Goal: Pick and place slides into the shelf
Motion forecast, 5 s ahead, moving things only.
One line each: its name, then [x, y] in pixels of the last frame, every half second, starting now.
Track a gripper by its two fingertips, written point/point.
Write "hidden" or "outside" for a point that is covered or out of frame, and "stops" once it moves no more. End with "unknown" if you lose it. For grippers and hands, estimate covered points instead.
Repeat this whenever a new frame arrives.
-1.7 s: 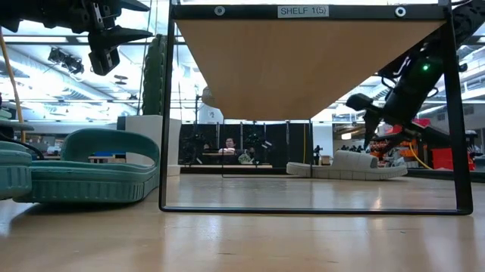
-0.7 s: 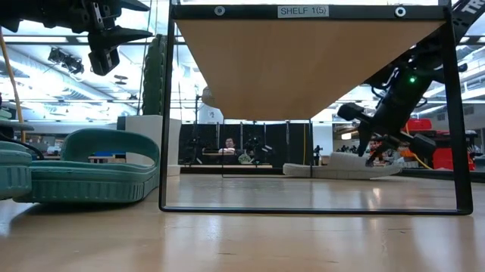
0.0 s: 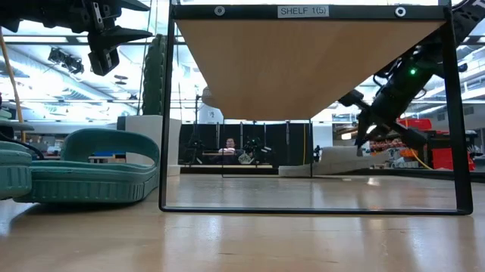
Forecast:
white slide sandal: [337, 162] [349, 162] [361, 162] [365, 166] [366, 168] [357, 168] [351, 167] stops
robot's right gripper: [358, 140]/[358, 140] [367, 129]/[367, 129] [383, 137]/[383, 137] [390, 148]/[390, 148] [389, 148]/[392, 149] [384, 155]/[397, 160] [361, 149]/[373, 156] [361, 146]/[373, 153] [362, 148]/[371, 159] [360, 144]/[368, 154] [362, 145]/[369, 155]

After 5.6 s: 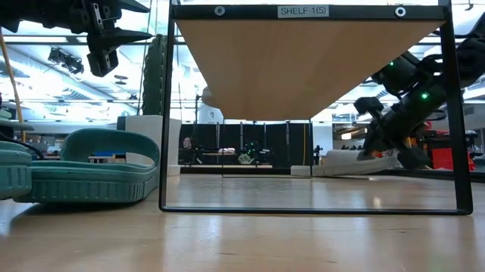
white slide sandal: [345, 165] [343, 138] hidden hidden hidden [361, 34] [356, 32] [344, 26] [333, 29] stops
robot's right gripper: [365, 146]/[365, 147] [353, 114]/[353, 114] [345, 64]/[346, 64] [346, 14]/[347, 14] outside outside outside outside outside outside outside

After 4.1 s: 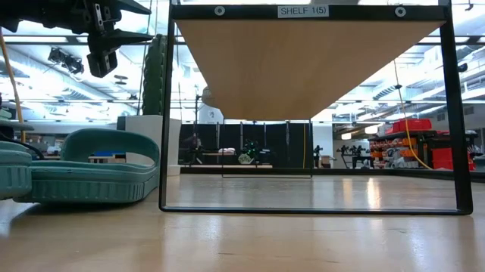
white slide sandal: [331, 30] [333, 31] [335, 31] [345, 36] [368, 45] [360, 45] [351, 48] [345, 43] [337, 38] [312, 34] [283, 36]

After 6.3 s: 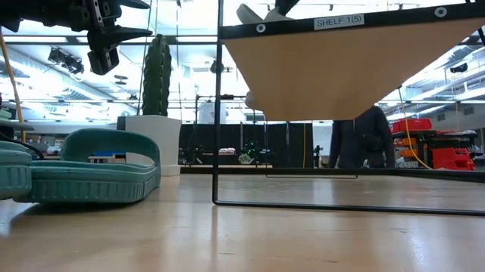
white slide sandal: [281, 49] [285, 57] [289, 65] [292, 73] [291, 82] stops
wooden shelf with black frame: [342, 90] [346, 90] [350, 90] stops
white slide sandal: [289, 99] [294, 99] [298, 100] stops
robot's right gripper: [279, 11]/[279, 11] [282, 25]/[281, 25] [265, 52]/[264, 53] [265, 50]/[258, 51] [264, 46]/[257, 47] [270, 3]/[276, 9] [292, 17]/[302, 22] [298, 21]/[306, 32] [295, 38]/[307, 55] [290, 54]/[302, 70] [293, 60]/[296, 64]

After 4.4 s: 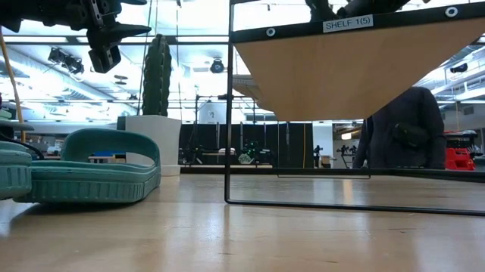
white slide sandal: [291, 79] [291, 79] [293, 79] [296, 79] [299, 82] [301, 83] [302, 82] [300, 82] stops
robot's right gripper: [291, 51]/[303, 68] [293, 60]/[298, 67] [296, 52]/[297, 53] [302, 52]/[302, 53] [303, 50]/[304, 51] [308, 57]/[308, 57] [310, 59]/[312, 60] [303, 52]/[311, 60] [303, 55]/[314, 64] [307, 57]/[318, 67] [326, 37]/[337, 46]

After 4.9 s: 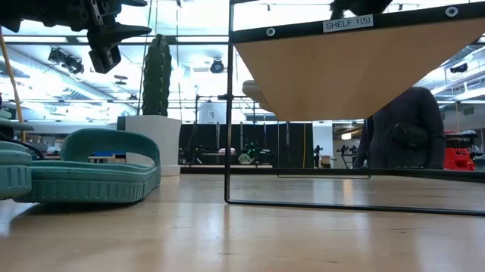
robot's left gripper: [151, 29]/[147, 4] [144, 24]/outside [124, 21]/outside [135, 42]/[134, 12] [126, 29]/[125, 11] [142, 23]/[143, 14] outside outside [43, 12]/[50, 0] outside outside
robot's right gripper: [317, 42]/[328, 52] [357, 28]/[371, 37] [396, 5]/[409, 18] outside outside outside outside outside outside outside outside

